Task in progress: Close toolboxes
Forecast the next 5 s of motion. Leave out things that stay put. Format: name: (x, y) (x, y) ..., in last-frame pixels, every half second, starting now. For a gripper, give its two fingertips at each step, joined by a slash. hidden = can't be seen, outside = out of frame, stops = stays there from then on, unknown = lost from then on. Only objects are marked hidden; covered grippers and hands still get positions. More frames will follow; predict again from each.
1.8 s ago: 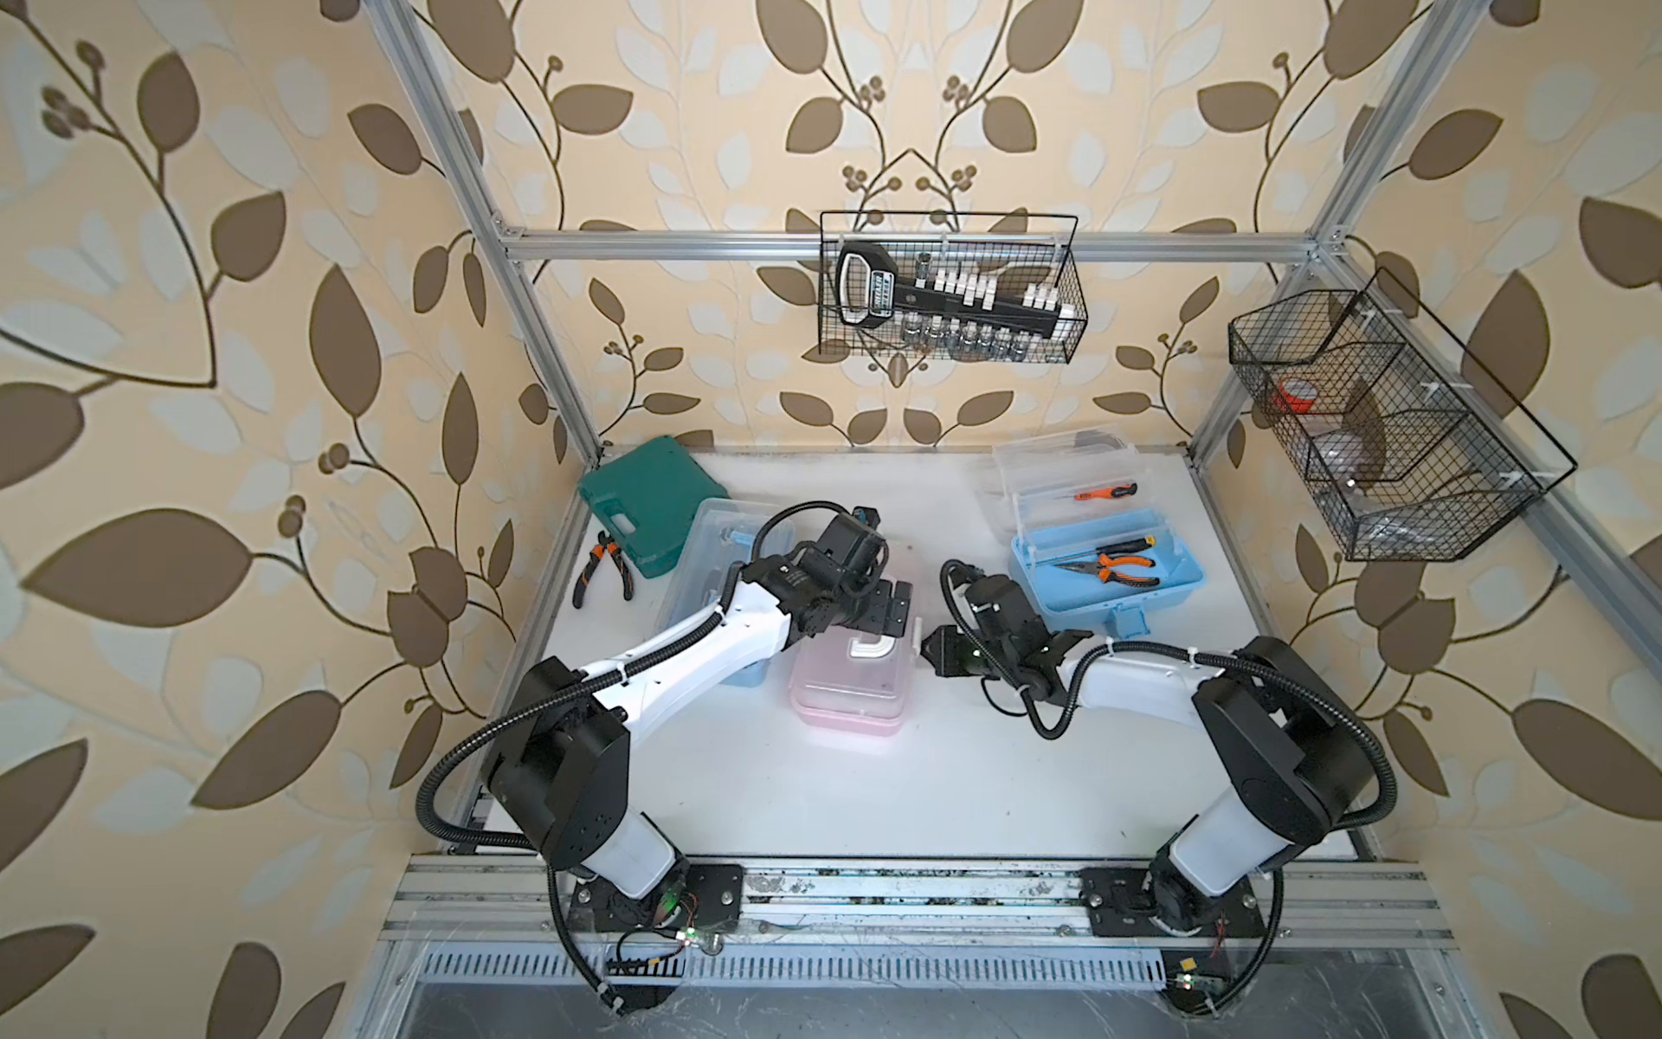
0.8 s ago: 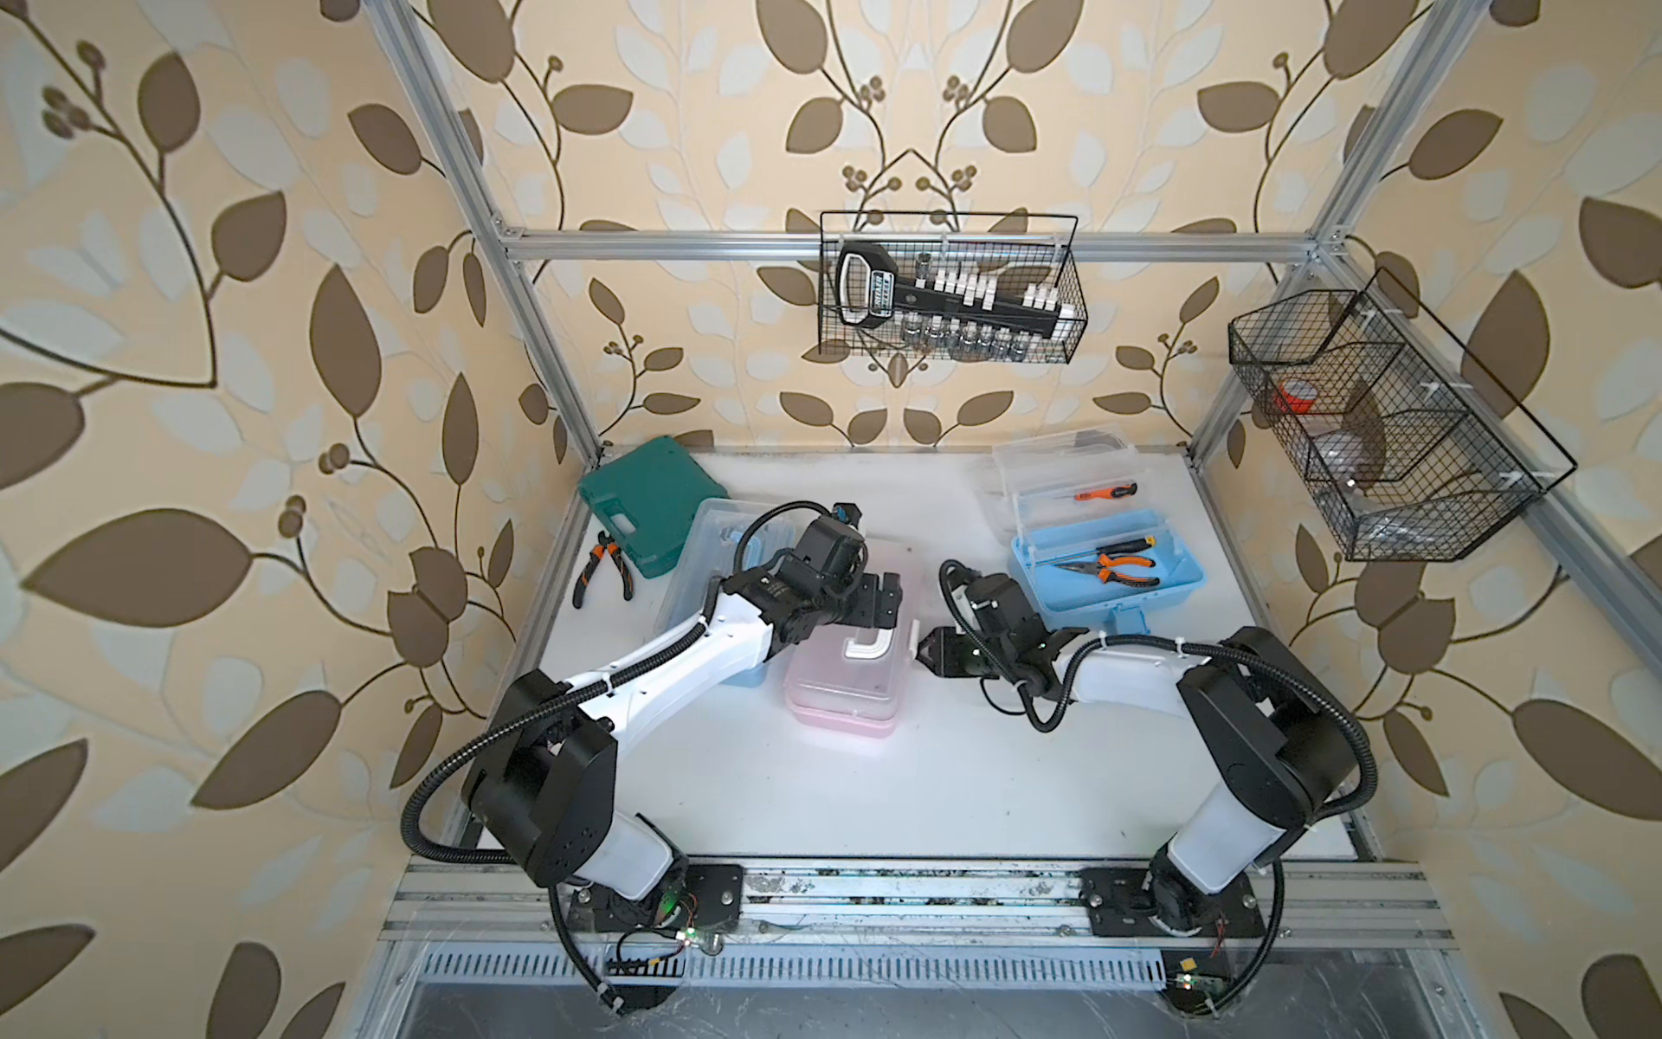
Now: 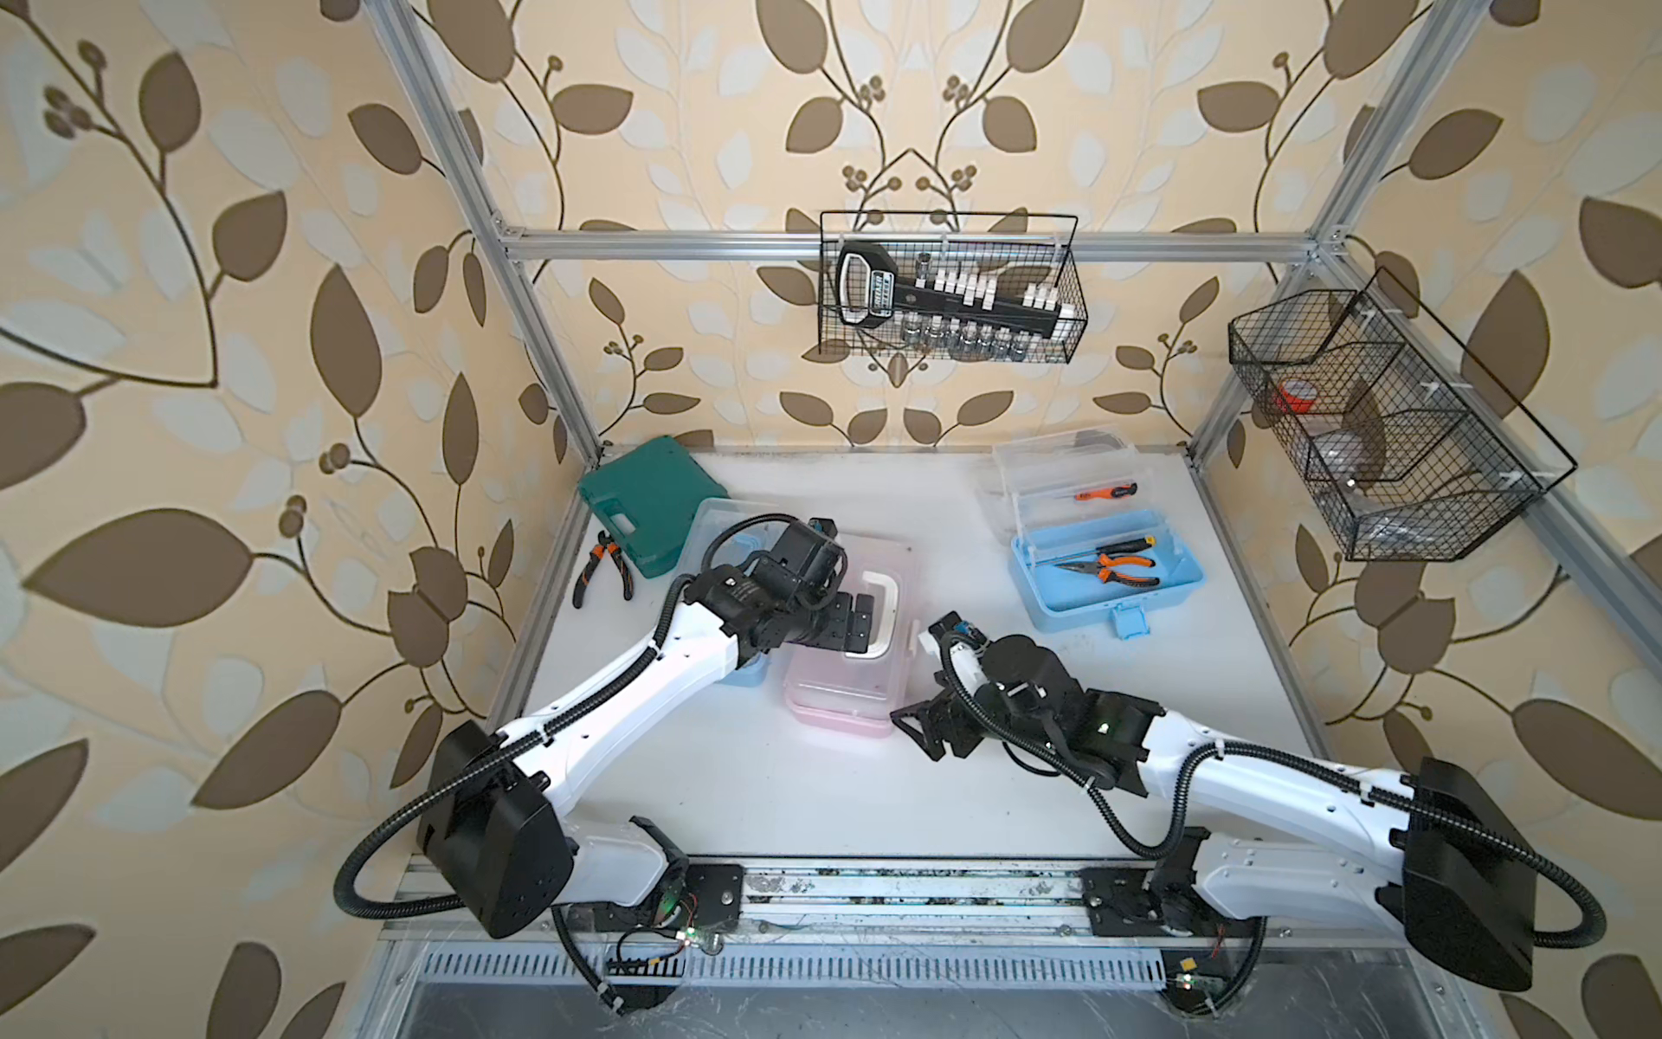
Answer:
pink toolbox with white handle: (852, 636) (854, 626) (854, 551) (854, 519) stops
blue toolbox with clear lid: (1093, 538) (1093, 538) (1093, 538) (1093, 538) (1092, 540) (1069, 552) (1015, 574) (992, 587) stops
robot's left gripper: (801, 613)/(867, 623) (766, 601)/(838, 609) (761, 614)/(833, 622) (790, 624)/(858, 635) (830, 632)/(893, 646) (839, 640)/(902, 654) (839, 640)/(902, 654) (828, 637)/(892, 652) (846, 663)/(909, 680) (859, 678)/(922, 692) (870, 683)/(933, 694)
robot's right gripper: (894, 716)/(934, 681) (871, 703)/(921, 673) (848, 602)/(899, 587) (865, 553)/(914, 544) (1004, 547)/(1058, 551) (987, 589)/(1030, 591) (896, 636)/(938, 630) (875, 610)/(918, 602) (1033, 504)/(1063, 510) (1063, 503)/(1080, 506) (1067, 502)/(1069, 502)

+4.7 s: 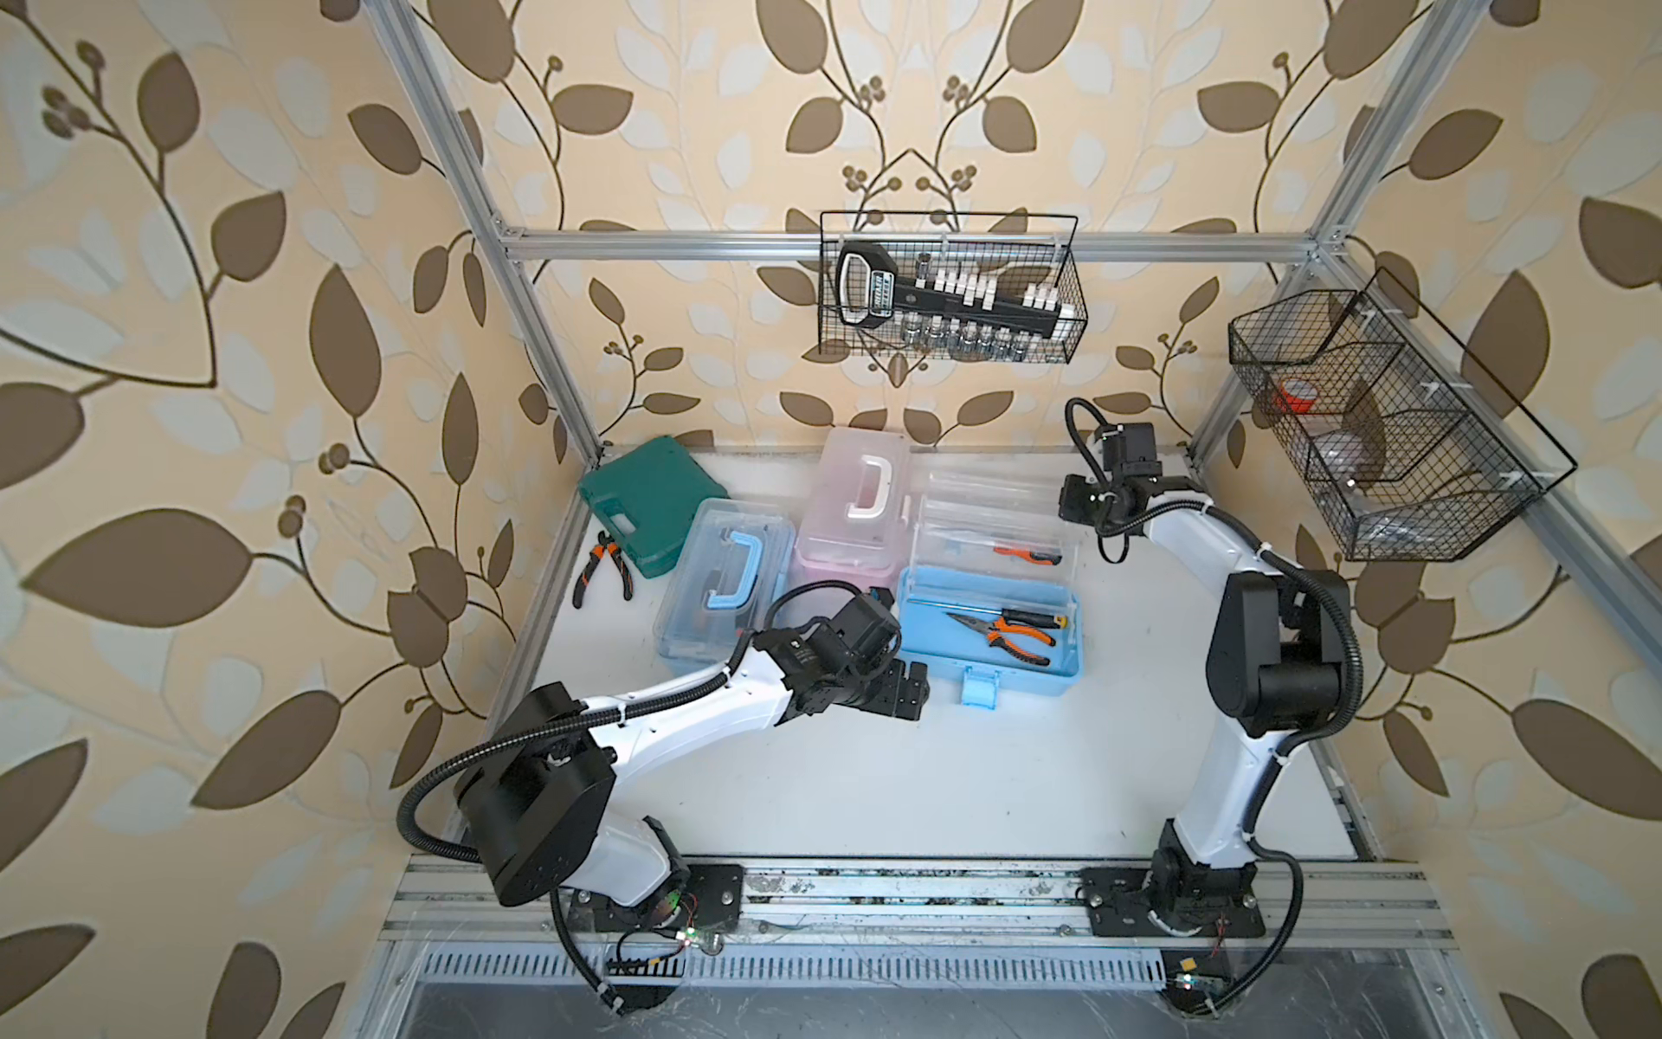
blue toolbox with clear lid: (989, 587) (995, 595) (1002, 615) (1005, 622) (1005, 624) (1004, 630) (1002, 636) (1000, 643) stops
robot's left gripper: (863, 680)/(926, 692) (872, 684)/(934, 695) (877, 696)/(938, 708) (874, 697)/(936, 710) (869, 693)/(931, 705) (868, 687)/(929, 699) (870, 683)/(932, 696) (868, 683)/(929, 696) (860, 683)/(923, 697) (849, 662)/(914, 678) (866, 567)/(930, 580)
robot's right gripper: (1066, 501)/(1077, 504) (1072, 508)/(1074, 508) (1092, 535)/(1094, 535) (1093, 557)/(1095, 558) (1091, 600)/(1093, 601) (1073, 617)/(1091, 622) (1051, 634)/(1088, 643) (1039, 667)/(1076, 675) (1024, 692)/(1055, 697) (1027, 694)/(1056, 699) (1030, 718)/(1059, 727)

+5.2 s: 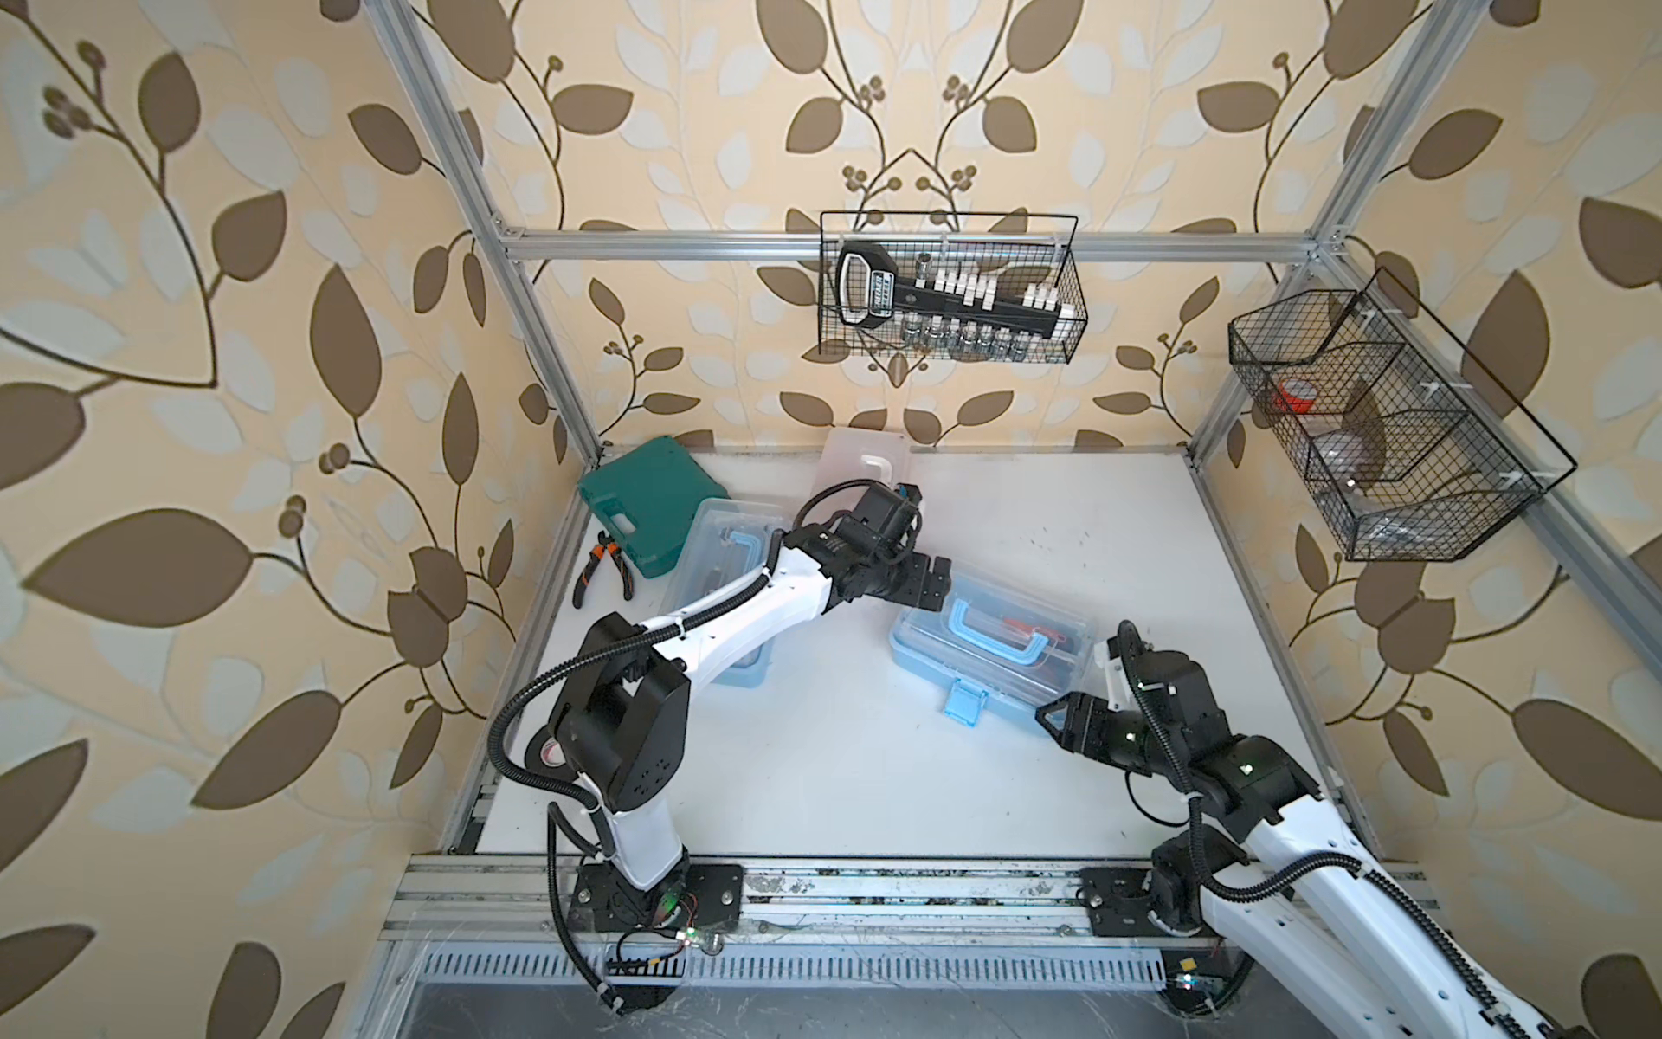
blue toolbox with clear lid: (992, 647) (994, 645) (995, 644) (994, 645) (993, 650) (994, 658) (989, 664) (975, 667) stops
robot's left gripper: (887, 571)/(948, 585) (894, 591)/(953, 604) (895, 592)/(953, 605) (894, 594)/(952, 606) (891, 607)/(950, 620) (894, 633)/(956, 647) (891, 643)/(954, 659) (892, 653)/(955, 669) (869, 669)/(933, 676) (867, 631)/(934, 649) (883, 564)/(947, 586)
robot's right gripper: (1037, 715)/(1069, 727) (1039, 699)/(1075, 716) (1044, 671)/(1093, 696) (1067, 634)/(1108, 662) (1056, 603)/(1091, 621) (1016, 558)/(1052, 569) (1050, 578)/(1098, 596) (1036, 616)/(1076, 635) (971, 558)/(1003, 569) (1008, 530)/(1050, 543) (1067, 626)/(1113, 639)

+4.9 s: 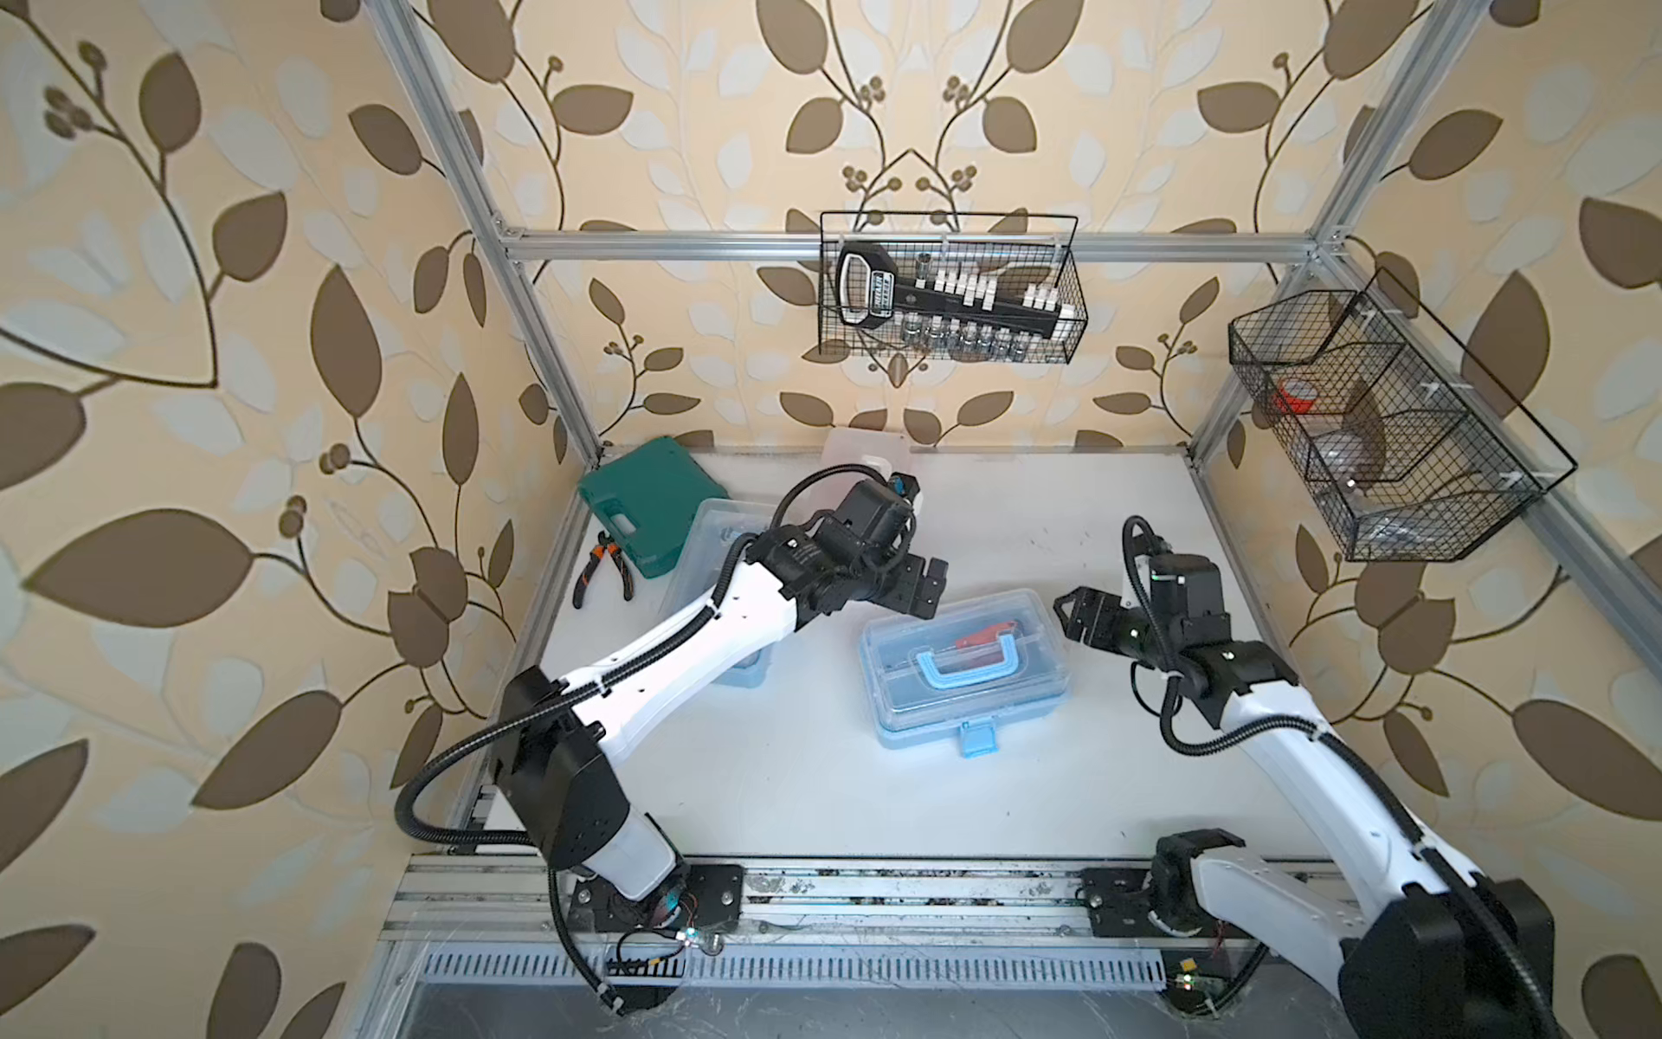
blue toolbox with clear lid: (963, 670) (963, 670) (962, 669) (949, 657) (929, 647) (913, 666) stops
robot's left gripper: (875, 563)/(942, 584) (902, 572)/(963, 594) (901, 579)/(960, 600) (895, 594)/(954, 614) (873, 624)/(933, 641) (858, 649)/(921, 663) (859, 654)/(922, 664) (851, 611)/(918, 627) (861, 604)/(926, 626) (868, 624)/(931, 644) (871, 623)/(934, 641)
robot's right gripper: (1055, 602)/(1104, 615) (1051, 656)/(1089, 666) (1026, 706)/(1058, 716) (1005, 687)/(1042, 697) (1013, 631)/(1056, 641) (987, 598)/(1028, 607) (944, 563)/(981, 569) (993, 553)/(1031, 563) (992, 669)/(1032, 672) (976, 712)/(1017, 713) (963, 710)/(1008, 710)

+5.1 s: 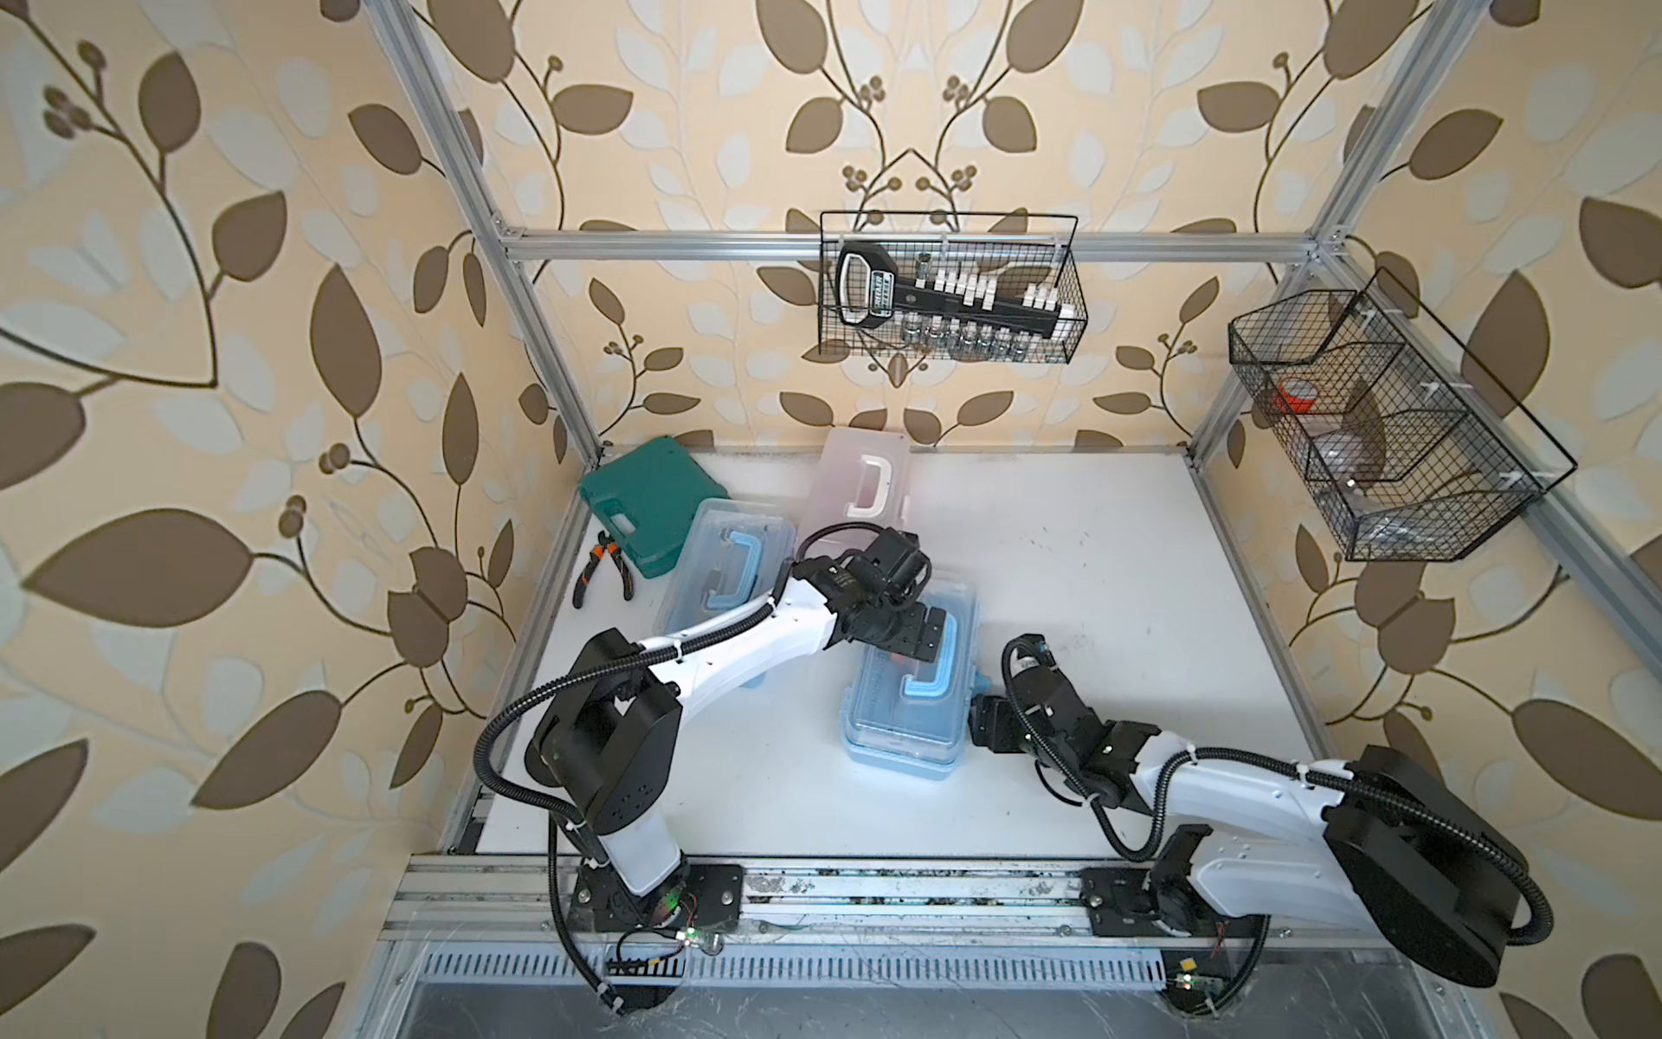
blue toolbox with clear lid: (911, 675) (917, 672) (918, 669) (901, 666) (883, 662) (880, 660) (891, 649) stops
robot's left gripper: (873, 622)/(936, 640) (878, 623)/(940, 641) (878, 624)/(940, 641) (875, 624)/(938, 641) (842, 622)/(905, 634) stops
robot's right gripper: (967, 705)/(1013, 707) (986, 684)/(1035, 688) (987, 673)/(1038, 673) (973, 701)/(1022, 697) (930, 694)/(975, 682) (929, 693)/(977, 684) (951, 669)/(1003, 664) (952, 667)/(1005, 647) (954, 661)/(1005, 634) (956, 638)/(1008, 617) (962, 650)/(1013, 634)

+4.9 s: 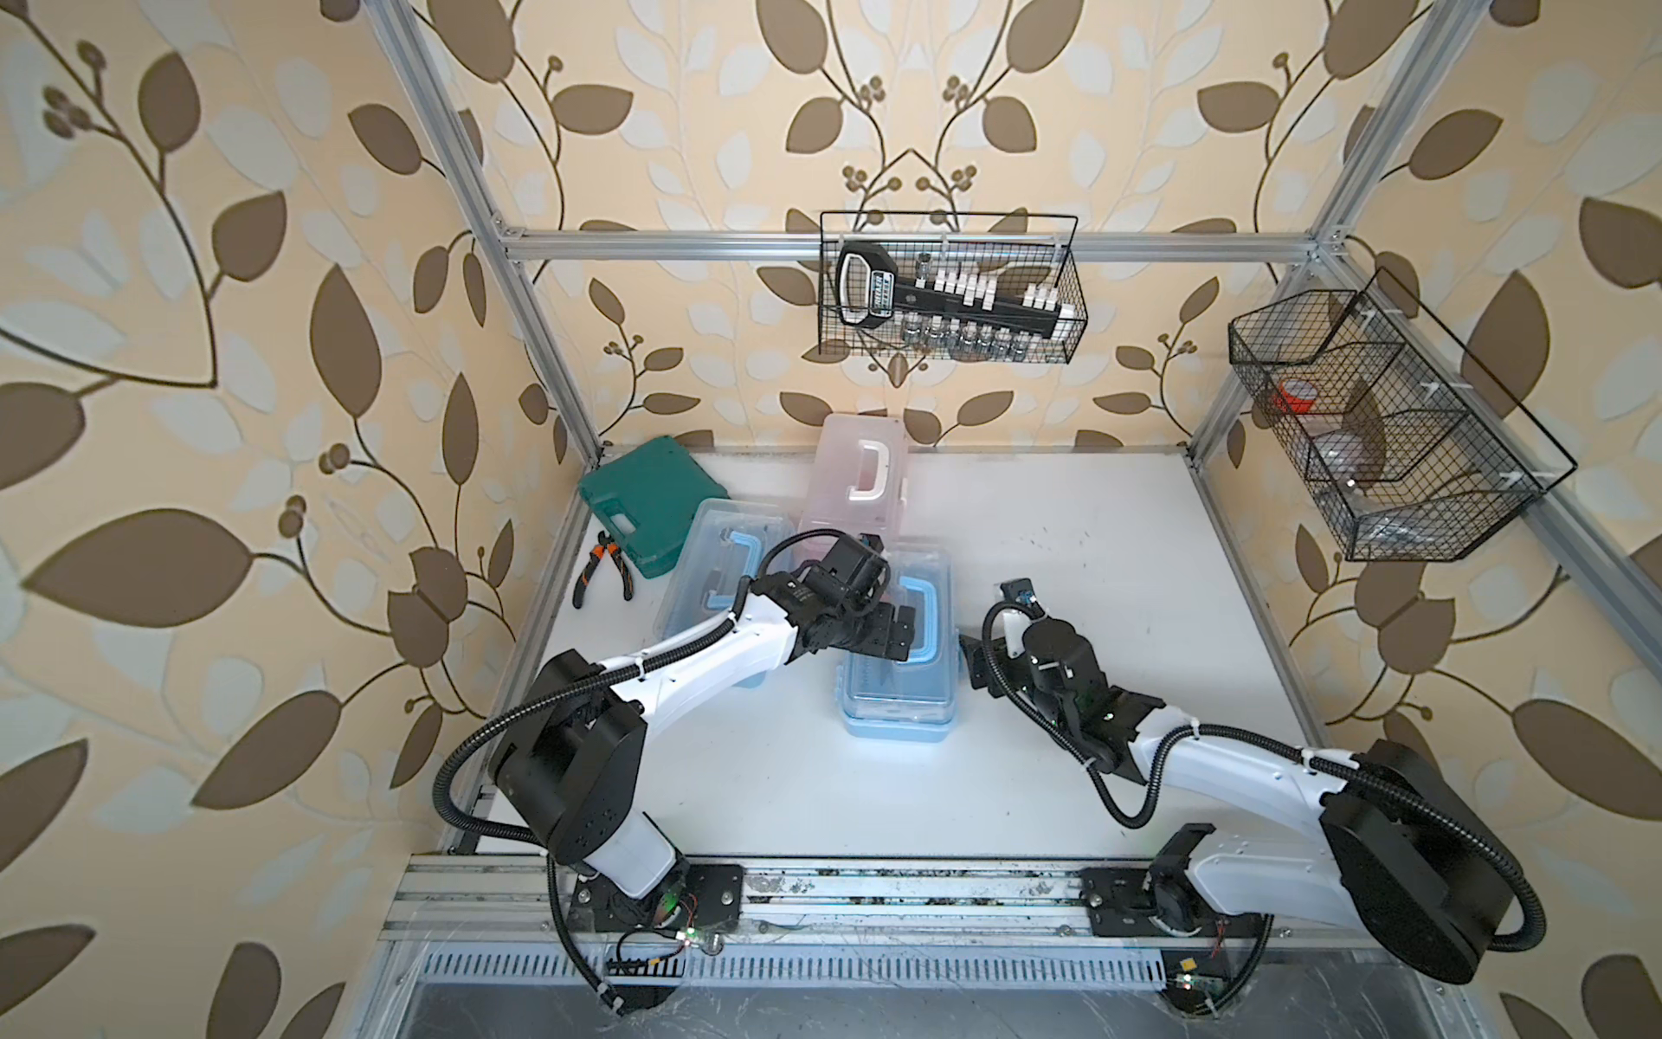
robot's right gripper: (961, 639)/(1013, 623) (954, 680)/(1001, 668) (959, 659)/(1009, 654) (953, 663)/(1002, 653) (939, 666)/(986, 653) (953, 635)/(1004, 628) (951, 629)/(1003, 618) (954, 635)/(1000, 634) (957, 632)/(984, 635) (952, 624)/(974, 629) (948, 621)/(961, 626)

